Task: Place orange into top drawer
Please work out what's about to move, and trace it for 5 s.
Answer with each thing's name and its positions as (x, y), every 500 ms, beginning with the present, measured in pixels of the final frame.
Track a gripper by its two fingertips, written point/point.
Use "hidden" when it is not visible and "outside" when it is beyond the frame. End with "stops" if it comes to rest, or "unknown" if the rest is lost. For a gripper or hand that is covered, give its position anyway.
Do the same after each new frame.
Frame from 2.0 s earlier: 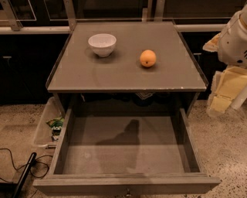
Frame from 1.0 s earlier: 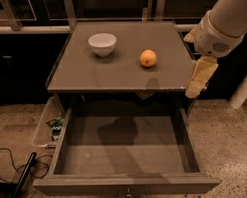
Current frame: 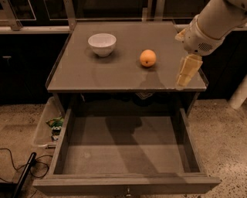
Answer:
robot gripper with yellow fingers: (179, 88)/(176, 38) (173, 84)/(172, 38) (167, 79)/(167, 39) (161, 77)/(161, 42) (155, 75)/(155, 43) (151, 73)/(151, 45) (147, 72)/(147, 47) (144, 68)/(144, 52) stops

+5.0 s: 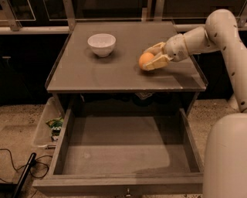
orange: (147, 61) (151, 67) (156, 75) (163, 94) (162, 120) (157, 126) (152, 132) (149, 137) (147, 139) stops
robot gripper with yellow fingers: (144, 68)/(144, 53) (148, 74)/(148, 57) (153, 83)/(152, 64) (159, 104)/(159, 82) (157, 130)/(158, 108) (152, 135)/(154, 114) (147, 141)/(149, 121) (144, 145)/(147, 127) (142, 147)/(146, 129) stops

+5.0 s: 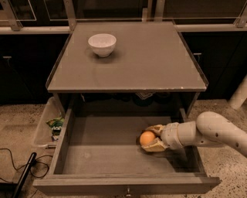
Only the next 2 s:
robot gripper with yellow fingers: (142, 147)/(146, 129) (144, 154)/(148, 129) (147, 161)/(154, 121) (152, 157)/(158, 111) (161, 152)/(167, 99)

